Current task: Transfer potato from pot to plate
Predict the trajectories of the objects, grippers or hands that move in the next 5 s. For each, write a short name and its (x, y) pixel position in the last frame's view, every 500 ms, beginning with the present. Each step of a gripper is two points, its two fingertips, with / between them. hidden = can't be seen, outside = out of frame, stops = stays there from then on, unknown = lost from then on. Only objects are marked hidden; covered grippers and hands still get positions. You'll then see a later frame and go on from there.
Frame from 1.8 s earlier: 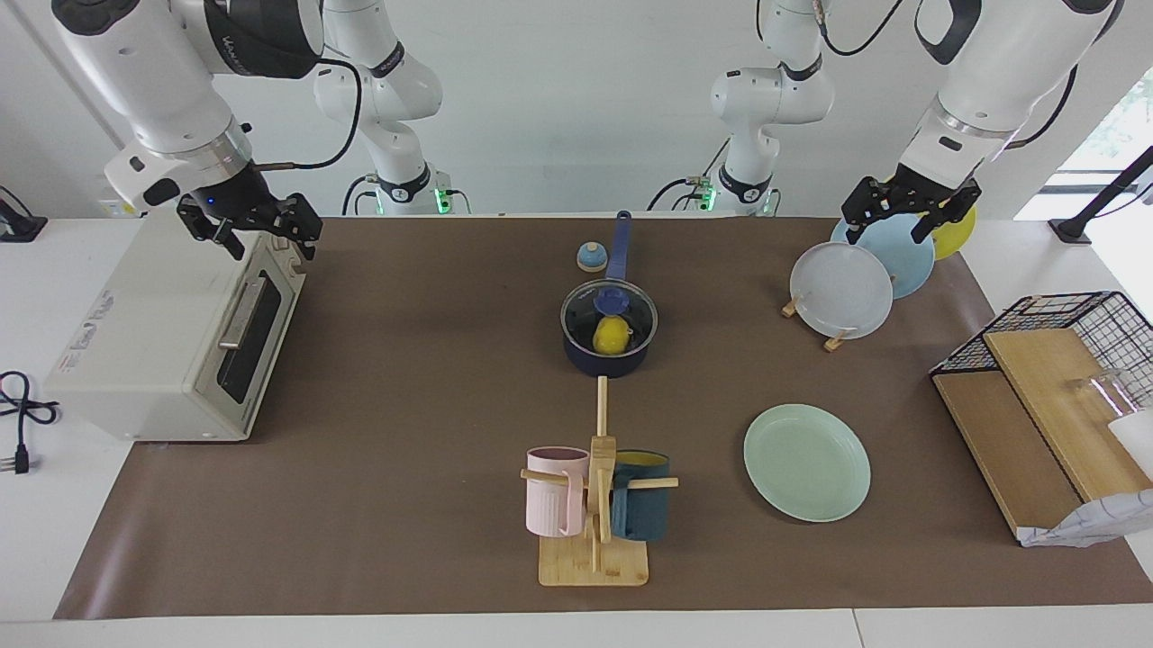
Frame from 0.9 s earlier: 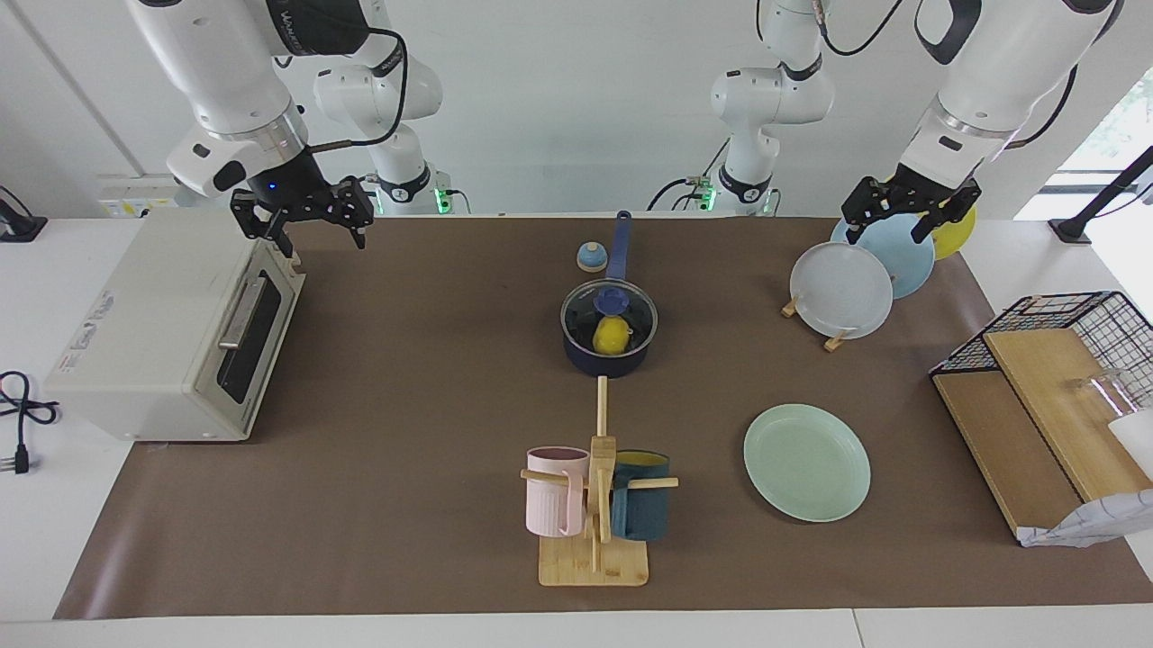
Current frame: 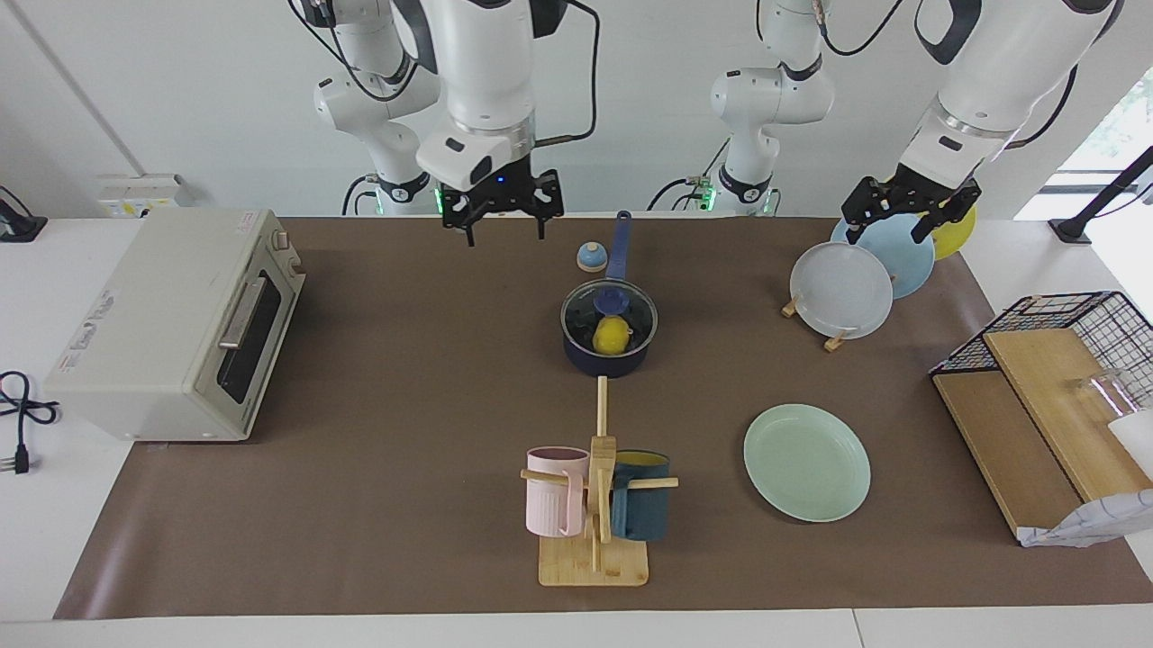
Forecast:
glass lid with blue knob: (609, 317) (609, 317) (609, 317) (609, 317) (609, 317) (611, 316) (520, 333) (429, 356) (396, 365) (380, 370) (372, 373)
robot's left gripper: (858, 239)/(918, 238) (858, 239)/(918, 238) (858, 239)/(918, 238) (858, 239)/(918, 238) (858, 239)/(918, 238) (858, 239)/(917, 238) (857, 239)/(917, 238) (853, 238)/(913, 238) (740, 254)/(796, 249) (606, 307)/(656, 302) (595, 330)/(642, 326)
robot's right gripper: (508, 240)/(571, 235) (578, 278)/(634, 273) (582, 287)/(633, 281) (586, 308)/(635, 301) (592, 313)/(632, 307) (596, 312)/(629, 307) (525, 311)/(563, 307) (384, 358)/(423, 348) (352, 374)/(388, 364) (354, 372)/(389, 363) (335, 366)/(387, 352)

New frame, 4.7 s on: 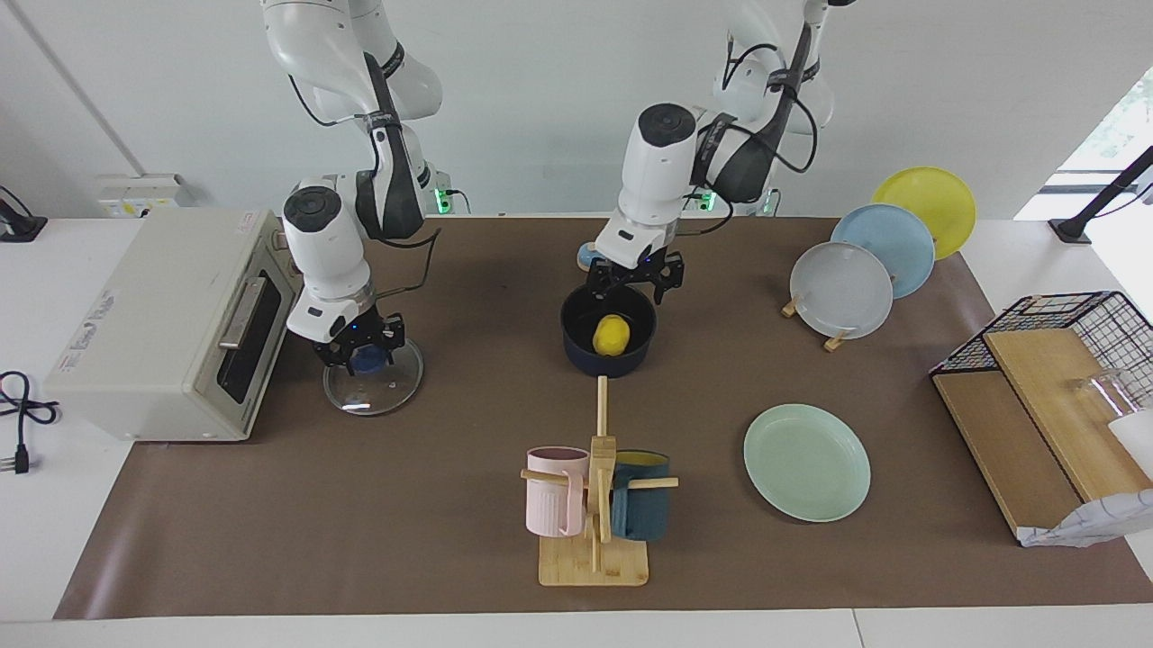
yellow potato: (611, 335) (611, 335) (611, 335) (611, 335) (615, 336) (619, 330) (643, 310) (768, 334) (810, 413) (808, 451) (803, 453)
robot's left gripper: (592, 323)/(639, 319) (596, 337)/(643, 333) (592, 344)/(638, 340) (591, 344)/(636, 340) (598, 345)/(628, 342) (601, 339)/(632, 336) (652, 305)/(687, 300) (800, 357)/(836, 353) (815, 443)/(849, 441) (795, 456)/(829, 456) (797, 448)/(851, 447)
robot's right gripper: (351, 371)/(387, 361) (320, 347)/(377, 333) (276, 275)/(342, 265) (268, 250)/(335, 246) (268, 255)/(334, 253) stops

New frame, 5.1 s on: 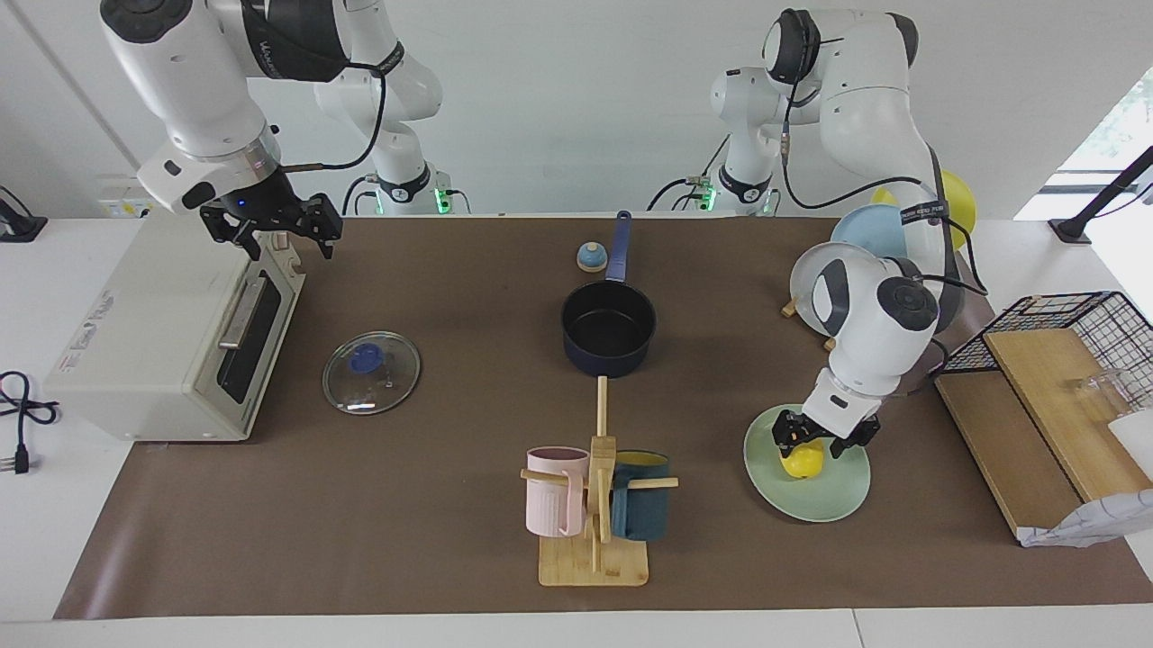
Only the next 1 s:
robot's left gripper: (814, 430)/(868, 427) (869, 291)/(928, 287) (850, 238)/(906, 236)

